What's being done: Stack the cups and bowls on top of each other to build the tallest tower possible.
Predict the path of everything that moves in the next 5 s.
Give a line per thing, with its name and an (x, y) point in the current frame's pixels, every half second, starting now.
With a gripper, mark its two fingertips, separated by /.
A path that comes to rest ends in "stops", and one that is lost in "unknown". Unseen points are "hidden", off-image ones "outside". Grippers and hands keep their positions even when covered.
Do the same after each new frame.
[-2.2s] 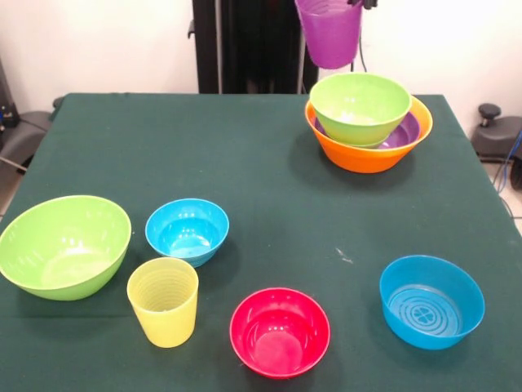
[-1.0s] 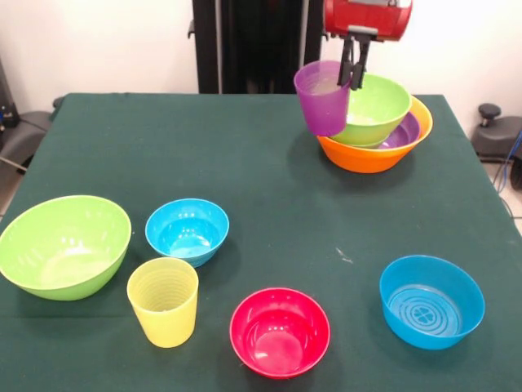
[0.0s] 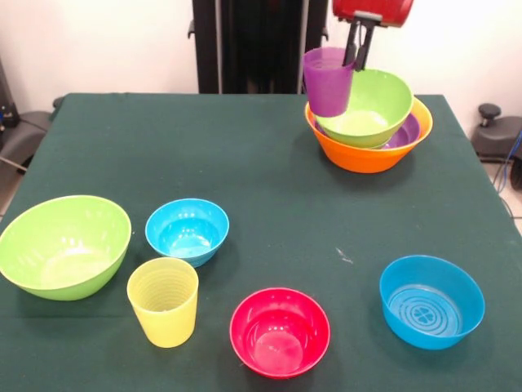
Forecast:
purple plastic cup: (329, 81) (348, 59) (360, 51) (347, 106) (360, 109) stops
gripper: (355, 70)/(355, 70) (378, 42)/(378, 42) (389, 36)/(389, 36) (397, 49)/(369, 43) (387, 54)/(359, 47) (384, 54)/(356, 48) (372, 57)/(343, 49) (323, 64)/(293, 53) (209, 128)/(177, 111) (125, 193)/(95, 171) (106, 239)/(77, 216)

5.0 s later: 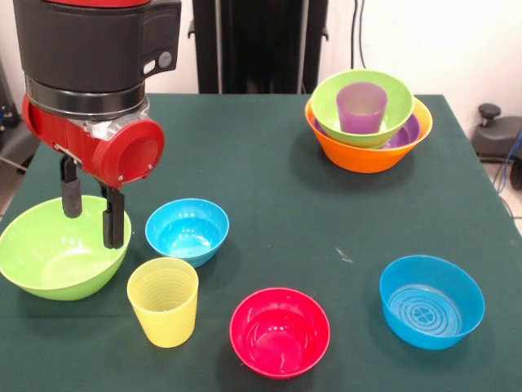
gripper: (106, 239)/(77, 216) (105, 244)/(76, 220) (104, 253)/(74, 230) (88, 295)/(59, 270) (89, 318)/(59, 293) (89, 308)/(58, 284) (90, 269)/(58, 246) (106, 238)/(74, 217) (124, 243)/(93, 223) (137, 251)/(108, 233) (133, 250)/(107, 233)

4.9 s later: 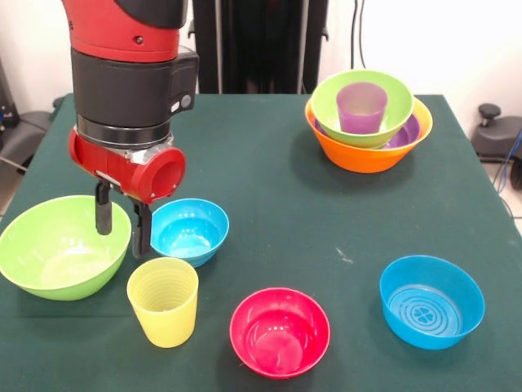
gripper: (137, 252)/(109, 235) (126, 247)/(101, 230) (118, 247)/(118, 247) (131, 253)/(131, 253) (157, 264)/(130, 250) (156, 264)/(129, 249) (133, 248)/(108, 234) (111, 247)/(87, 233) (115, 270)/(90, 257) (124, 273)/(100, 261) (127, 275)/(115, 269)

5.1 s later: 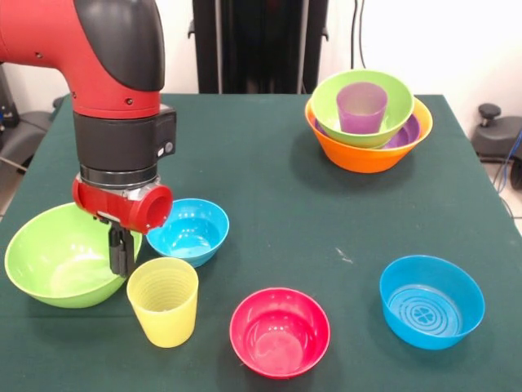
yellow plastic cup: (163, 301) (168, 301) (174, 302) (165, 301) stops
gripper: (123, 273)/(122, 272) (130, 275)/(130, 275) (142, 266)/(142, 266) (153, 230)/(135, 223) (138, 226)/(138, 226) (136, 231)/(136, 231) (134, 291)/(103, 278) (101, 323)/(74, 311) (68, 291)/(42, 279) (38, 258)/(10, 247) (26, 254)/outside

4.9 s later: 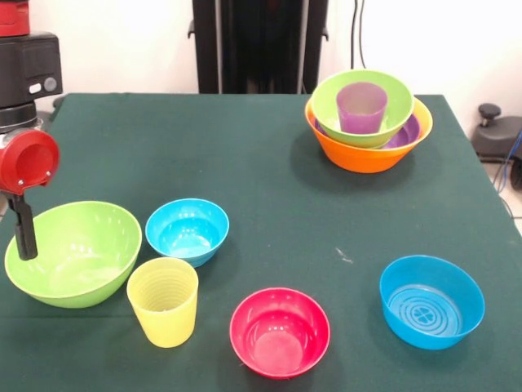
gripper: (26, 254)/outside (28, 251)/(2, 240) (49, 250)/(23, 239) (62, 251)/(36, 241) (86, 244)/(59, 234) (98, 232)/(73, 224) (60, 223)/(37, 214) (42, 219)/(21, 209) (65, 230)/(43, 222) (84, 249)/(64, 242) (67, 245)/(47, 238)

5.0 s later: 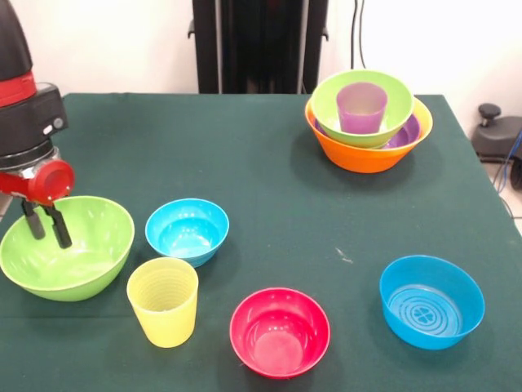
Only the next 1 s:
gripper: (67, 245)/(47, 238) (50, 236)/(29, 229) (40, 220)/(17, 214)

